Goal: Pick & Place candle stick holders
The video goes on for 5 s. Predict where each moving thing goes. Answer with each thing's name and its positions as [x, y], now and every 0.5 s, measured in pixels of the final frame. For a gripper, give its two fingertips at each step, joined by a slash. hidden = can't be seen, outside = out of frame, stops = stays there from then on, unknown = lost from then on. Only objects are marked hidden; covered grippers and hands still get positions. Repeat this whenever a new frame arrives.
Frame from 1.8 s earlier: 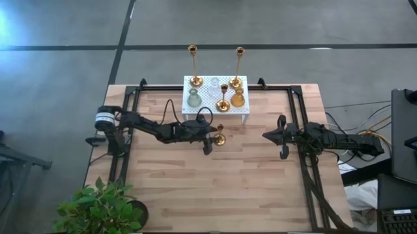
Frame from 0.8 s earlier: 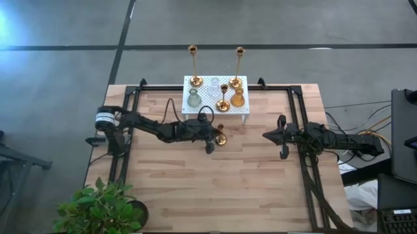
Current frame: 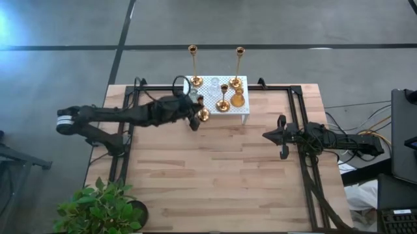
short gold candlestick holder: [203, 110] [206, 104] [208, 99] stops
robot's left gripper: [203, 104]/[203, 105] [209, 95]/[209, 96] [208, 92]/[209, 93] [209, 93]/[209, 93] [208, 93]/[209, 94] [208, 94]/[208, 94] [207, 94]/[208, 95] [206, 95]/[208, 97] [206, 94]/[208, 98] [204, 93]/[208, 99] [198, 93]/[202, 100]

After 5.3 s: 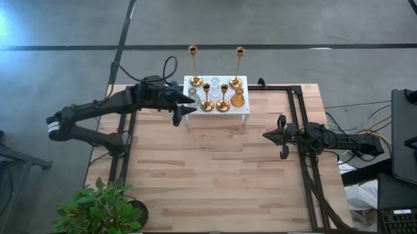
robot's left gripper: [194, 100]/[196, 107] [178, 99]/[177, 108] [163, 120]/[160, 130] [160, 139]/[157, 148] [163, 146]/[160, 155] [164, 139]/[163, 148] [165, 136]/[164, 145] stops

